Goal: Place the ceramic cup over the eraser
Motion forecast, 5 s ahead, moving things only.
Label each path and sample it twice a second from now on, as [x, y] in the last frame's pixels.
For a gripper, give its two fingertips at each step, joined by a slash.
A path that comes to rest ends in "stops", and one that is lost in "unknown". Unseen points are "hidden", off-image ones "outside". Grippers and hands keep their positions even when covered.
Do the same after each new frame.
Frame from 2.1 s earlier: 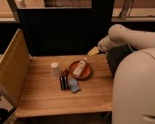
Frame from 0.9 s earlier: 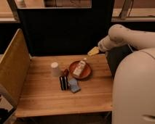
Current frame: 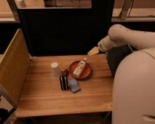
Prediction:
robot's right gripper: [88, 56]/[100, 49] [84, 55]/[95, 48] [74, 60]/[83, 49] [63, 63]/[71, 50] [56, 69]/[65, 57] [58, 69]/[68, 58] [58, 70]/[69, 60] [58, 70]/[68, 60] [52, 71]/[62, 61] [50, 71]/[59, 61] [49, 70]/[58, 60]

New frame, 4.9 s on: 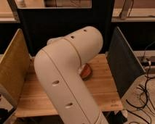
white cup: hidden hidden hidden hidden hidden hidden [79, 65] [80, 67] [73, 72] [55, 76] [55, 68]
robot's right gripper: [49, 70]/[58, 60] [50, 72]/[59, 63] [55, 69]/[61, 63] [57, 66]/[58, 65] [59, 58]/[59, 57] [71, 53]/[72, 53] [76, 60]/[77, 59] [77, 64]/[77, 63] [69, 69]/[70, 67] [48, 74]/[48, 73] [53, 64]/[53, 63]

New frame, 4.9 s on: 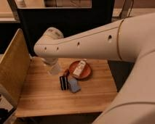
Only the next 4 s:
white cup: [53, 68] [62, 69] [66, 71] [66, 74] [65, 76] hidden hidden hidden hidden
robot's right gripper: [51, 65]/[51, 64] [59, 64]/[59, 63] [63, 67]/[63, 66] [63, 70]/[63, 69] [61, 72]/[62, 71] [60, 73]/[61, 72] [61, 74]/[62, 73] [61, 76]/[63, 71] [58, 80]/[65, 67]

